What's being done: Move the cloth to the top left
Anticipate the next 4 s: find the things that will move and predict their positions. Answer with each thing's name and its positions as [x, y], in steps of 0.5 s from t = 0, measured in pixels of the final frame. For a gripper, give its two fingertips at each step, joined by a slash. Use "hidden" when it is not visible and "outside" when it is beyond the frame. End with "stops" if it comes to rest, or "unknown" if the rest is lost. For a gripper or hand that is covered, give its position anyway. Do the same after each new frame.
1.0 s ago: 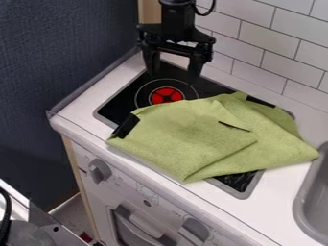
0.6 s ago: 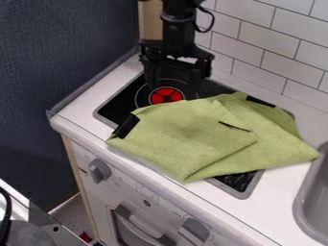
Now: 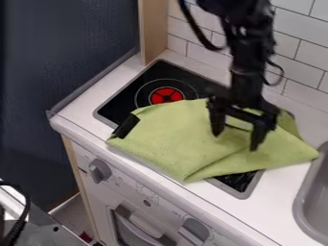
green cloth: [210, 137] [210, 137] [193, 125] [161, 99] [150, 94] [143, 94] [139, 94] stops
black robot gripper: [216, 136]/[253, 150] [219, 142]/[252, 156] [199, 130]/[228, 145] [161, 103]/[188, 115] [147, 84]/[176, 95] [139, 66]/[170, 76] [130, 49]/[163, 58] [158, 58]/[193, 68] [187, 68]/[224, 79]

